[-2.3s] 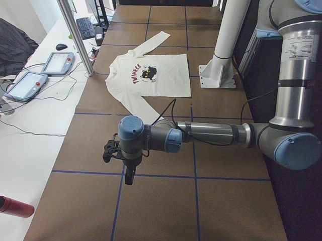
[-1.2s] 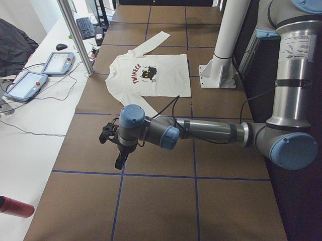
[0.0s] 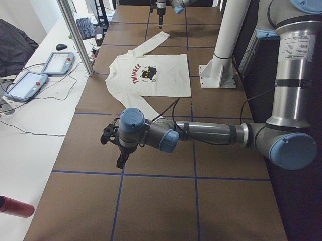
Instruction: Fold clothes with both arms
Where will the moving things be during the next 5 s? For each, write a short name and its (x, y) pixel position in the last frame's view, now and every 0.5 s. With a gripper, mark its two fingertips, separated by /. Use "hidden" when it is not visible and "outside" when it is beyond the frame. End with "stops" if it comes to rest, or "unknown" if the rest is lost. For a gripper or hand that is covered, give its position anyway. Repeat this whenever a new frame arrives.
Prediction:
robot's right gripper: (161, 29)/(162, 25) (164, 35)/(164, 30) (165, 35)/(165, 31) (165, 36)/(165, 31) (165, 35)/(165, 33) (165, 35)/(165, 35) (162, 32)/(162, 32) (147, 33)/(147, 33) (126, 45)/(126, 45) (132, 71)/(132, 70) (134, 76)/(134, 76)

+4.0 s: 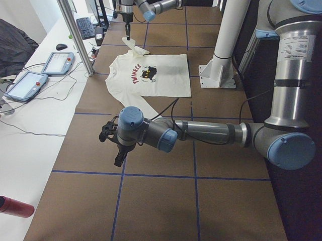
robot's left gripper: (120, 163)/(128, 147) (118, 164)/(127, 148) (118, 164)/(126, 148) (116, 164)/(124, 148) (114, 166)/(123, 150) (118, 155)/(123, 140) (141, 137)/(140, 123) (157, 130)/(153, 118) (165, 135)/(160, 123) (168, 138)/(163, 127) (169, 140)/(164, 129)
robot's right gripper: (126, 45)/(126, 45) (132, 71)/(132, 70) (134, 76)/(134, 76) (135, 80)/(134, 79) (138, 83)/(137, 79) (140, 75)/(140, 69) (142, 55)/(142, 48) (147, 39)/(147, 33) (149, 37)/(149, 31) stops

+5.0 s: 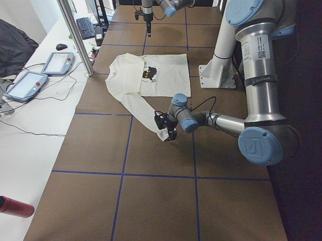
cream long-sleeved shirt: (146, 84) (146, 84) (146, 84) (146, 84) (146, 82) (146, 81) (146, 79) (146, 77) (146, 76) stops
robot's left gripper: (169, 140)/(164, 129) (169, 140)/(165, 130) (167, 136)/(166, 133) (167, 135)/(166, 133) (167, 128)/(167, 127) (160, 109)/(160, 109) (136, 81)/(136, 80) (126, 49)/(126, 49) (131, 42)/(131, 42) (135, 48)/(134, 47) (139, 52)/(137, 43)
robot's right gripper: (150, 37)/(149, 31) (150, 37)/(149, 32) (150, 37)/(149, 32) (150, 37)/(149, 32) (150, 37)/(149, 31) (150, 33)/(150, 27) (153, 26)/(154, 20) (154, 23)/(155, 18) stops

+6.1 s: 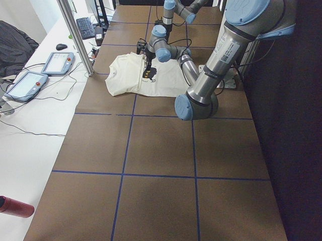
robot's left gripper: (148, 70)/(149, 61) (152, 71)/(154, 61) (153, 71)/(154, 61) (153, 71)/(154, 61) (153, 72)/(154, 62) (159, 84)/(159, 74) (181, 92)/(178, 82) (188, 98)/(184, 90) (189, 99)/(185, 93) (189, 99)/(187, 94) (189, 96)/(188, 95)
robot's right gripper: (168, 50)/(170, 46) (181, 58)/(183, 53) (183, 58)/(185, 52) (183, 57)/(184, 54) (184, 56)/(184, 55) (184, 54)/(184, 53) (183, 53)/(183, 53) stops

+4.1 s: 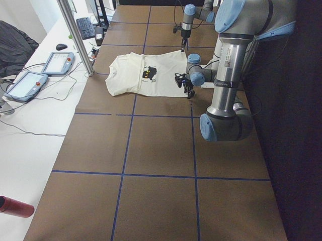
cream long-sleeved shirt: (148, 74) (148, 74) (148, 74) (151, 74) (157, 73) (163, 71) (165, 71) (163, 72) (158, 73) (153, 73) (152, 74)
robot's left gripper: (189, 99)/(186, 93) (189, 98)/(187, 94) (189, 96)/(189, 96) (189, 93)/(188, 93) (191, 86)/(191, 86) (202, 79)/(201, 79) (210, 77)/(209, 76) (200, 74)/(200, 74) (184, 77)/(184, 77) (166, 79)/(165, 78) (149, 83)/(149, 82)
robot's right gripper: (182, 52)/(182, 52) (182, 52)/(182, 52) (181, 51)/(182, 51) (182, 50)/(182, 50) (186, 47)/(187, 47) (197, 41)/(197, 41) (199, 38)/(199, 37) (187, 37)/(187, 37) (171, 35)/(171, 35) (155, 37)/(155, 37) (145, 40)/(145, 40)

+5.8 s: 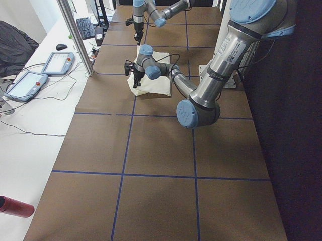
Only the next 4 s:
cream long-sleeved shirt: (150, 74) (150, 74) (150, 74) (150, 74) (150, 74) (150, 74) (150, 74) (153, 73) (159, 70)
robot's left gripper: (135, 88)/(135, 88) (133, 88)/(133, 88) (132, 90)/(132, 88) (134, 89)/(133, 80) (137, 85)/(136, 75) (139, 83)/(137, 73) stops
robot's right gripper: (139, 45)/(139, 45) (138, 47)/(138, 47) (137, 49)/(139, 47) (142, 51)/(145, 48) (156, 53)/(158, 50) (162, 55)/(164, 51) (165, 56)/(166, 54) (168, 54)/(168, 54) (183, 51)/(183, 51)

